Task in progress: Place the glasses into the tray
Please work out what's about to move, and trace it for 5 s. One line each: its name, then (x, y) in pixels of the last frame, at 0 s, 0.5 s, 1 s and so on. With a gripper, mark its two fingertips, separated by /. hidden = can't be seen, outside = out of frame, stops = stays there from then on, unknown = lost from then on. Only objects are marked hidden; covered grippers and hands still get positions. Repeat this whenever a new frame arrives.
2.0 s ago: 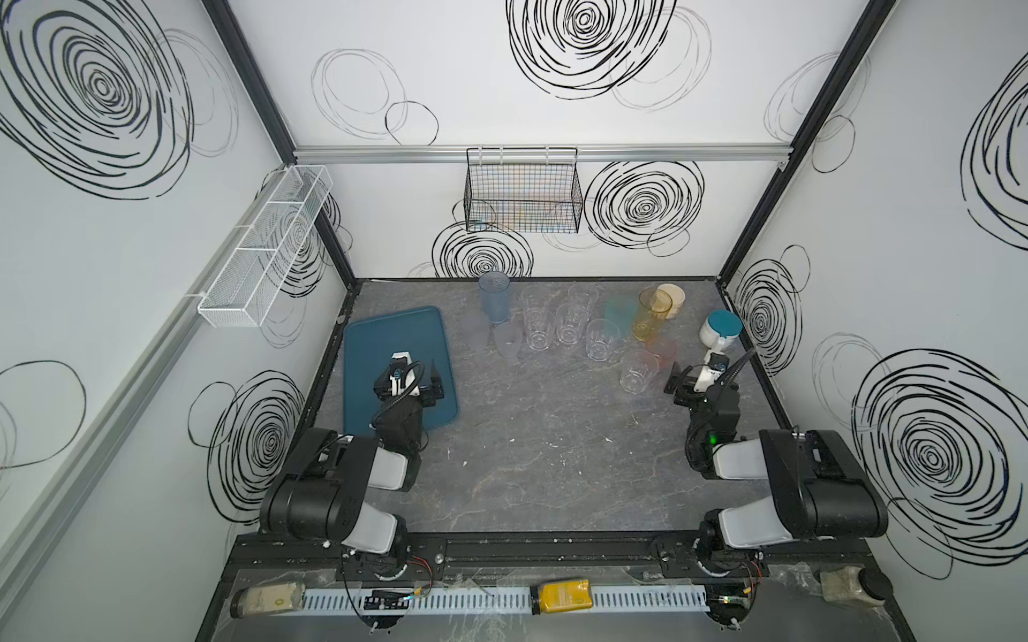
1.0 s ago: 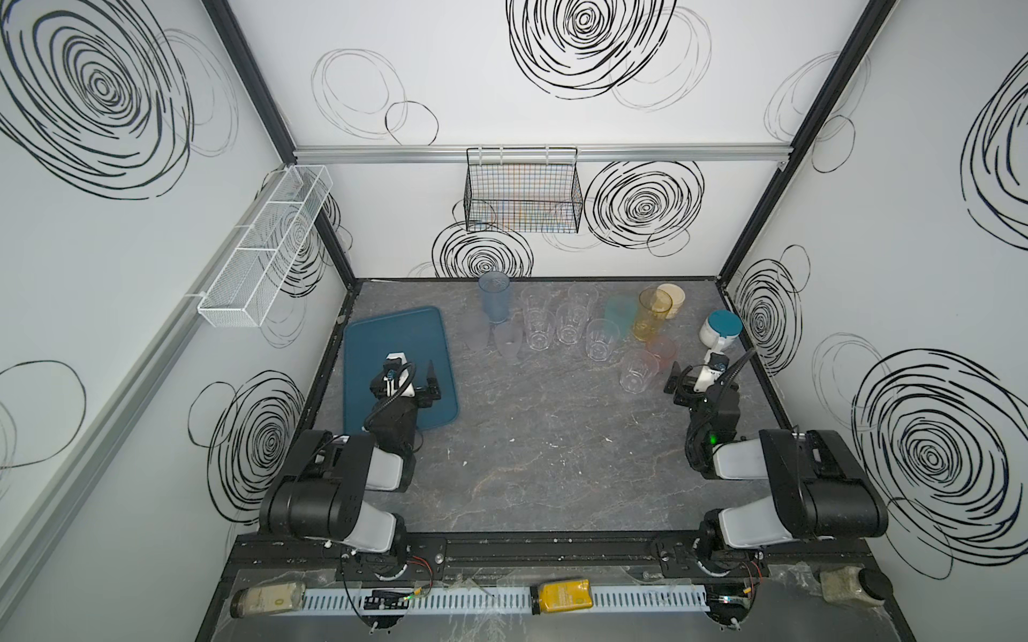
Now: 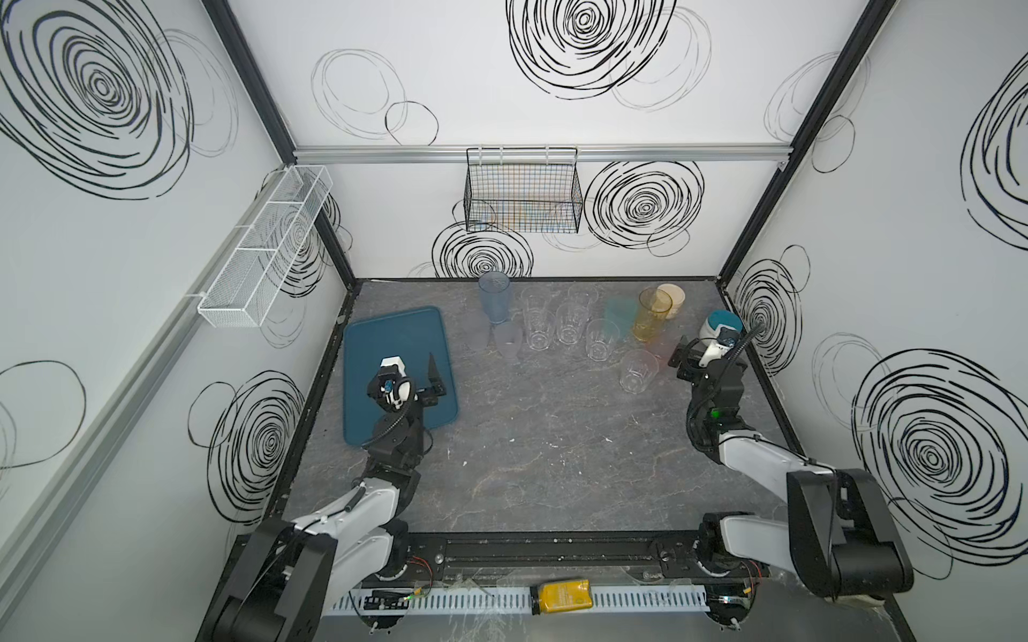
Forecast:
teal tray: (398, 376) (398, 376) (398, 376) (398, 376) (398, 376) (398, 376) (400, 376) (400, 376) (406, 382) (435, 403) (459, 408)
robot's left gripper: (389, 361)/(431, 355) (387, 334)/(422, 317) (417, 401)/(451, 383) (409, 425)/(440, 402) (445, 424)/(473, 403) (433, 413)/(464, 392) (376, 413)/(406, 386) (365, 410)/(396, 382) (366, 406)/(397, 377) (366, 405)/(397, 377) (389, 412)/(420, 387)
robot's right gripper: (680, 337)/(721, 347) (671, 317)/(702, 337) (593, 344)/(624, 351) (560, 372)/(592, 372) (551, 383)/(583, 382) (526, 404)/(556, 401) (458, 417)/(487, 410) (449, 411)/(471, 403) (463, 424)/(479, 413) (511, 428)/(526, 412) (537, 427)/(562, 409)

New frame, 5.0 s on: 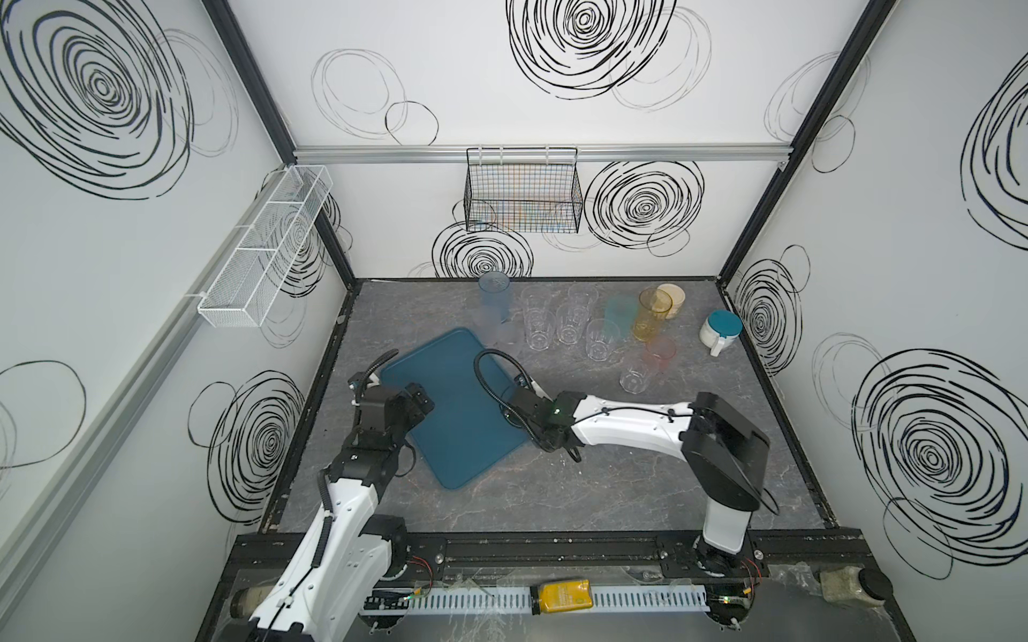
teal tray: (459, 408) (459, 408) (459, 408) (461, 407) (471, 406) (474, 405) (475, 404) (475, 404) (477, 406) (490, 412) (518, 417)
robot's left gripper: (389, 412)/(420, 387) (413, 415)/(445, 394) (410, 416)/(442, 394) (409, 417)/(441, 394) (410, 415)/(442, 392) (414, 412)/(447, 391) (417, 415)/(450, 395) (425, 419)/(458, 401) (433, 422)/(466, 406) stops
robot's right gripper: (537, 427)/(562, 409) (536, 438)/(561, 437) (537, 428)/(549, 428) (537, 421)/(540, 420) (550, 405)/(551, 404) (555, 402)/(561, 394) (554, 402)/(571, 398) (540, 428)/(557, 433) (542, 426)/(557, 431) (567, 417)/(570, 417) (591, 390)/(593, 390)

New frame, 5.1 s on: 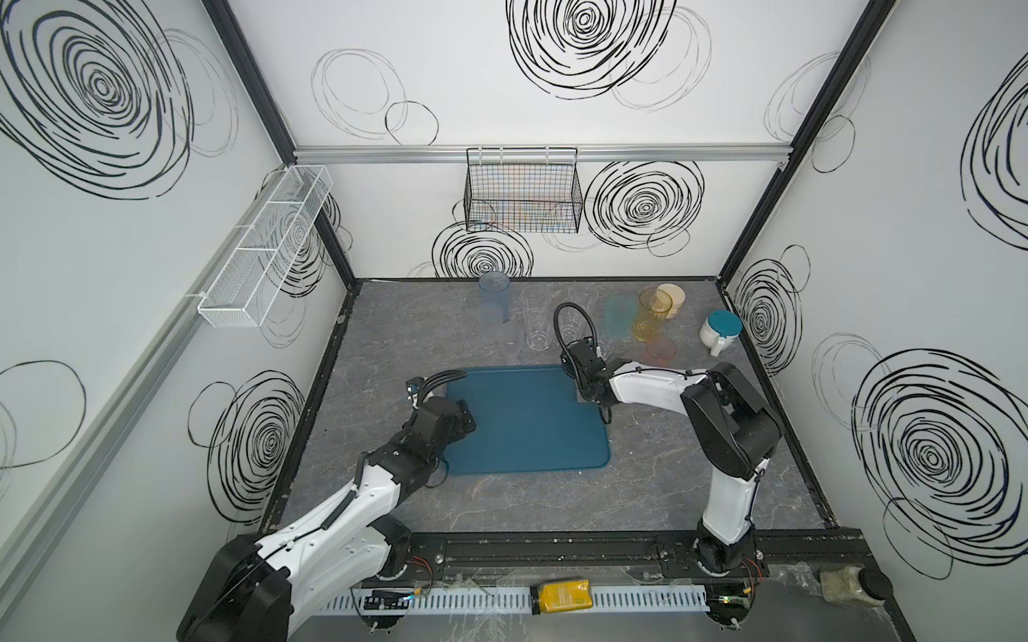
amber glass: (649, 316) (649, 316) (649, 316) (649, 316) (649, 316) (649, 316) (649, 316) (644, 311) (591, 292) (489, 374) (472, 371)
robot's left gripper: (431, 420)/(466, 405) (405, 401)/(438, 383) (433, 414)/(466, 400) (457, 428)/(489, 416) (451, 411)/(483, 400) (446, 411)/(478, 399) (444, 411)/(476, 399) (438, 412)/(471, 399) (402, 375)/(438, 359) (385, 386)/(422, 369) (386, 387)/(423, 370)
robot's right gripper: (594, 387)/(597, 387) (586, 375)/(600, 372) (598, 346)/(614, 346) (677, 289)/(695, 297) (675, 298)/(689, 306) (666, 303)/(676, 310) (665, 305)/(668, 307) (669, 304)/(671, 304) (608, 283)/(609, 283) (502, 359)/(504, 359) (484, 352)/(485, 352)

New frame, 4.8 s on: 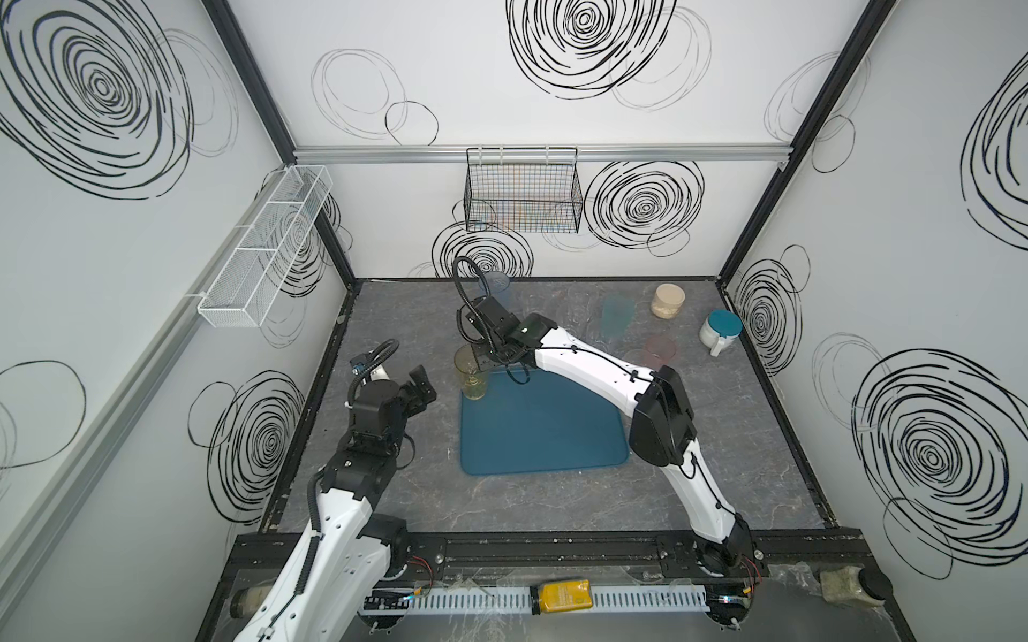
blue glass: (495, 297) (495, 297) (495, 297) (495, 297) (495, 297) (495, 297) (495, 297) (495, 297) (496, 296) (497, 291) (480, 274)
robot's left gripper: (384, 386)/(421, 369) (390, 389)/(427, 372) (393, 389)/(429, 372) (401, 360)/(438, 346) (444, 300)/(477, 291) (460, 293)/(489, 285) (470, 282)/(497, 278) (475, 282)/(498, 280) (481, 284)/(493, 282) (485, 287)/(486, 287) (465, 273)/(466, 273)
robot's right gripper: (485, 355)/(486, 355) (488, 350)/(489, 349) (480, 353)/(492, 349) (523, 320)/(539, 320) (564, 367)/(580, 367) (567, 376)/(583, 376) (564, 380)/(580, 379) (564, 387)/(580, 386) (563, 389)/(579, 388) (558, 393)/(575, 391) (556, 395)/(573, 393)

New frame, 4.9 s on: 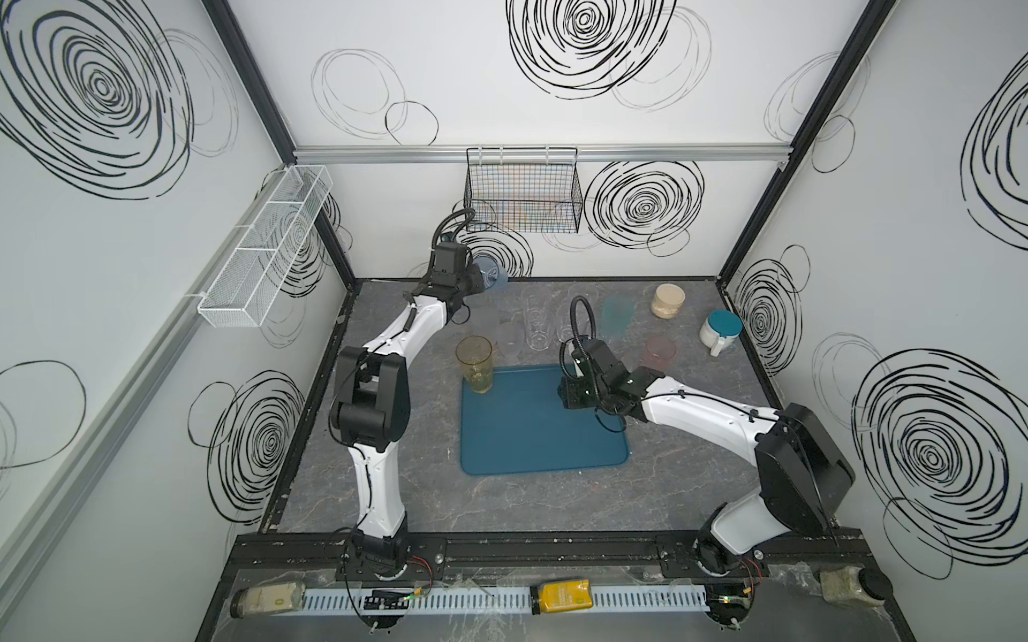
blue glass: (488, 274) (447, 273) (474, 294) (484, 379) (480, 402) (475, 399) stops
robot's left gripper: (470, 275)/(472, 275) (428, 275)/(430, 275) (449, 293)/(450, 293) (482, 388)/(484, 389) (462, 397)/(463, 397) (458, 384)/(464, 386) (453, 382)/(461, 384) (446, 355)/(465, 358) (523, 368)/(545, 379) (505, 367)/(542, 384) (494, 360)/(532, 376)
robot's right gripper: (556, 394)/(573, 393) (555, 397)/(572, 395) (565, 387)/(582, 386) (569, 386)/(586, 386) (531, 408)/(547, 405) (520, 414)/(536, 410) (523, 409)/(540, 406) (546, 385)/(563, 383) (634, 294)/(653, 301) (630, 297)/(646, 307) (620, 302)/(630, 307)

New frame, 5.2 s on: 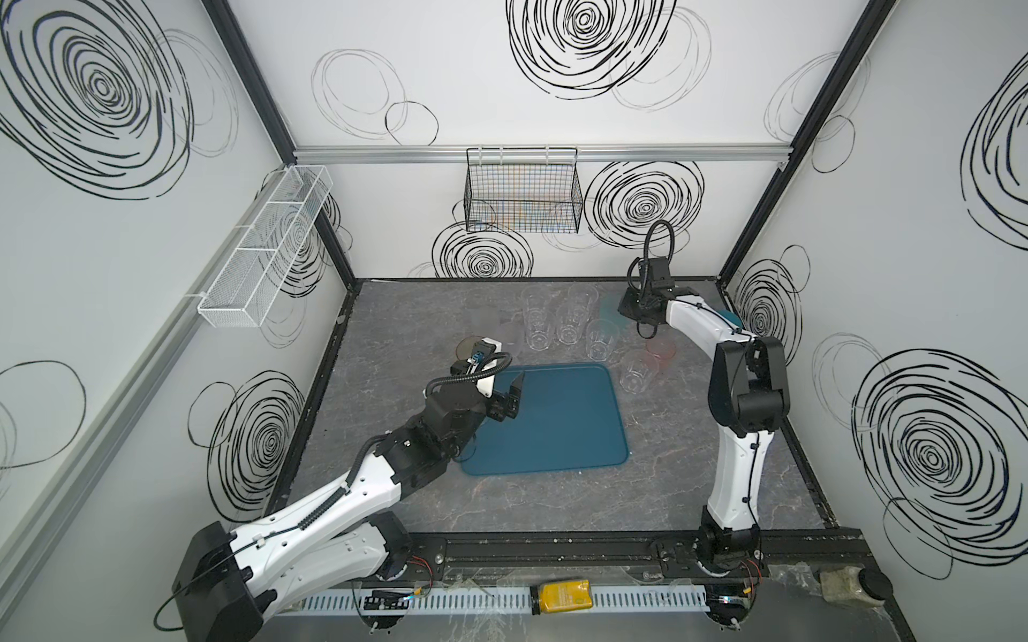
teal green glass: (612, 315) (599, 324) (577, 354) (514, 440) (479, 444) (474, 448) (474, 448) hidden hidden (474, 448) (474, 448)
robot's left gripper: (485, 357)/(524, 373) (443, 348)/(489, 361) (396, 363)/(437, 361) (405, 390)/(440, 381) (402, 389)/(437, 380) (401, 388)/(435, 379) (412, 385)/(445, 377) (446, 372)/(483, 373) (521, 389)/(560, 406) (529, 375)/(568, 393) (538, 369)/(575, 386)
robot's right gripper: (622, 307)/(628, 309) (635, 300)/(636, 301) (590, 351)/(591, 351) (526, 431)/(527, 430) (487, 431)/(489, 430) (479, 442)/(492, 436) (479, 446)/(493, 441) (511, 398)/(525, 396) (591, 334)/(608, 338) (604, 323)/(621, 326) (612, 330)/(620, 332)

